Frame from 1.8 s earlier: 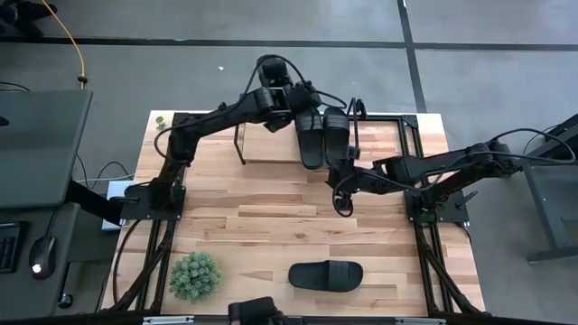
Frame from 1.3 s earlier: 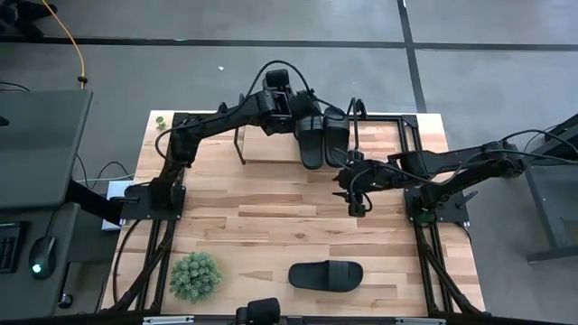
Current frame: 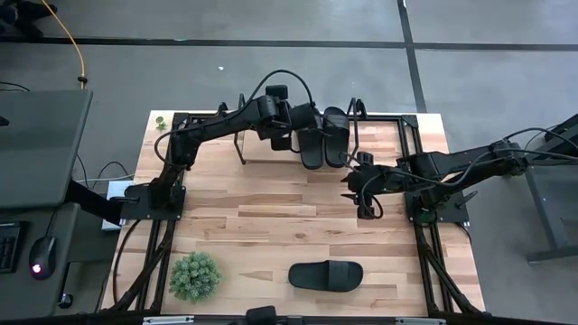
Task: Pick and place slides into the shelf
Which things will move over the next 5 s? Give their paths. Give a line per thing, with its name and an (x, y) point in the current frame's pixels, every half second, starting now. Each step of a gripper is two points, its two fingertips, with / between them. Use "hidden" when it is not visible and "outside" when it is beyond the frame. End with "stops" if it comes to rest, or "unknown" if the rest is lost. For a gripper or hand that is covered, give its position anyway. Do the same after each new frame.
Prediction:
black slide sandal: (279, 119) (280, 127) (282, 132) (284, 136) (286, 139) (287, 141) (288, 144) stops
robot's left gripper: (280, 113)/(280, 113) (292, 123)/(292, 123) (268, 114)/(268, 114) (282, 129)/(282, 129) (288, 138)/(288, 138) (289, 144)/(289, 144) (296, 148)/(296, 149) (295, 150)/(295, 152) (294, 147)/(294, 153) (298, 158)/(297, 164) (282, 154)/(283, 161)
robot's right gripper: (341, 195)/(341, 183) (341, 195)/(341, 183) (341, 195)/(341, 183) (341, 195)/(341, 183) (341, 195)/(341, 183) (340, 195)/(340, 183) (340, 195)/(340, 183) (339, 195)/(339, 183) (335, 197)/(335, 185) (335, 197)/(335, 185) (337, 183)/(339, 172)

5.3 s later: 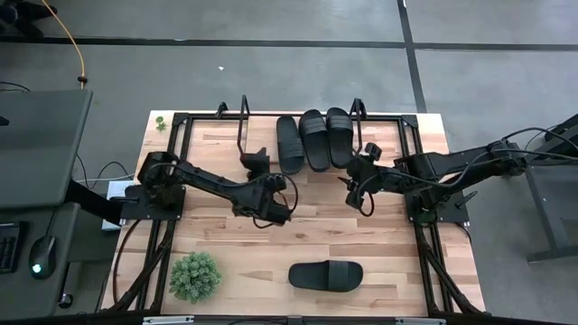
robot's left gripper: (266, 148)/(268, 154) (262, 158)/(266, 164) (265, 173)/(269, 180) (265, 180)/(270, 187) (265, 181)/(270, 189) stops
robot's right gripper: (338, 178)/(342, 167) (336, 186)/(340, 175) (335, 210)/(337, 199) (339, 233)/(340, 223) (346, 246)/(348, 239) (346, 263)/(347, 256) (348, 275)/(350, 268) (342, 277)/(344, 271) (339, 274)/(341, 268) (333, 270)/(335, 264) (333, 272)/(335, 265)

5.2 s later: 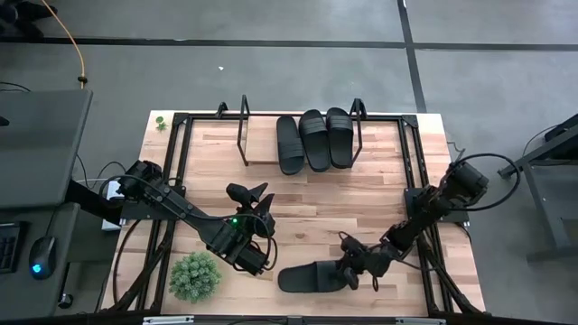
black slide sandal: (314, 277) (311, 278) (308, 277) (306, 268) (307, 246) (301, 214) (299, 205) (298, 197) (295, 188) (291, 179) (284, 170)
robot's left gripper: (267, 184)/(272, 192) (267, 184)/(272, 192) (267, 185)/(272, 193) (267, 189)/(271, 198) (268, 189)/(271, 198) (268, 188)/(271, 196) (279, 198)/(281, 207) (285, 213)/(286, 222) (286, 214)/(287, 223) (286, 217)/(287, 226) (285, 224)/(285, 230)
robot's right gripper: (330, 277)/(331, 270) (324, 278)/(325, 273) (324, 274)/(324, 274) (323, 267)/(323, 267) (326, 249)/(326, 249) (318, 220)/(318, 220) (315, 212)/(315, 212) (313, 207)/(313, 207) (312, 198)/(312, 198) (311, 198)/(311, 198) (304, 188)/(304, 188)

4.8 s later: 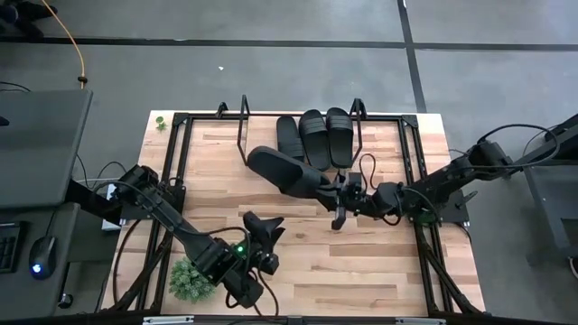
black slide sandal: (288, 173) (278, 170) (262, 183) (261, 191) (260, 200) (259, 203) (258, 204) (259, 204) (259, 202) (259, 199) (255, 196)
robot's right gripper: (308, 190)/(308, 190) (298, 189)/(298, 189) (284, 199)/(284, 199) (287, 209)/(287, 209) (287, 220)/(287, 220) (281, 224)/(281, 224) (280, 224)/(280, 224) (280, 224)/(280, 224) (277, 229)/(277, 225) (279, 236)/(279, 224) (294, 243)/(294, 228)

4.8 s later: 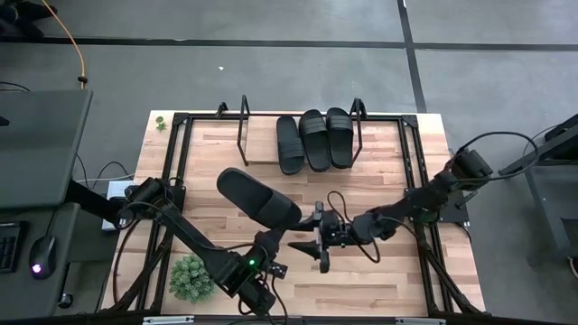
black slide sandal: (258, 199) (251, 192) (253, 195) (263, 202) (268, 207) (272, 214) (276, 220) (279, 218) (283, 212) (287, 197) (287, 180)
robot's left gripper: (288, 224)/(287, 224) (278, 219)/(278, 220) (276, 224)/(276, 224) (283, 232)/(283, 233) (287, 238)/(286, 239) (287, 250)/(286, 251) (290, 254)/(289, 255) (291, 256)/(291, 257) (288, 240)/(286, 246) (279, 223)/(279, 232) (262, 203)/(265, 213)
robot's right gripper: (288, 245)/(287, 230) (297, 242)/(297, 227) (296, 241)/(297, 225) (306, 234)/(308, 219) (302, 241)/(303, 230) (300, 246)/(300, 235) (298, 249)/(298, 238) (297, 248)/(297, 244) (299, 239)/(299, 238) (299, 224)/(299, 223) (297, 203)/(297, 203)

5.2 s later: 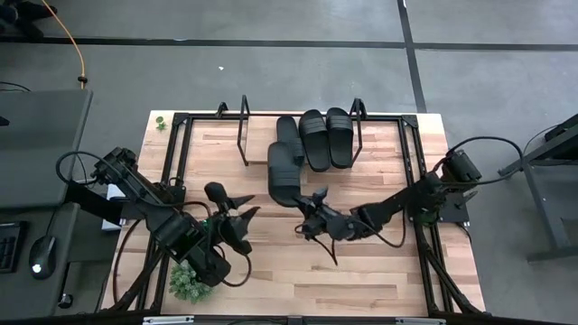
black slide sandal: (284, 174) (280, 160) (278, 147) (264, 136) stops
robot's left gripper: (256, 197)/(259, 205) (245, 188)/(249, 195) (245, 185)/(249, 191) (242, 179)/(246, 185) stops
robot's right gripper: (293, 198)/(293, 198) (287, 182)/(287, 181) (285, 169)/(285, 168) (267, 158)/(267, 158) (269, 157)/(269, 156) (268, 153)/(268, 152) (268, 150)/(268, 149) (267, 153)/(267, 153) (267, 153)/(267, 151) (262, 154)/(261, 147) (266, 156)/(265, 145)

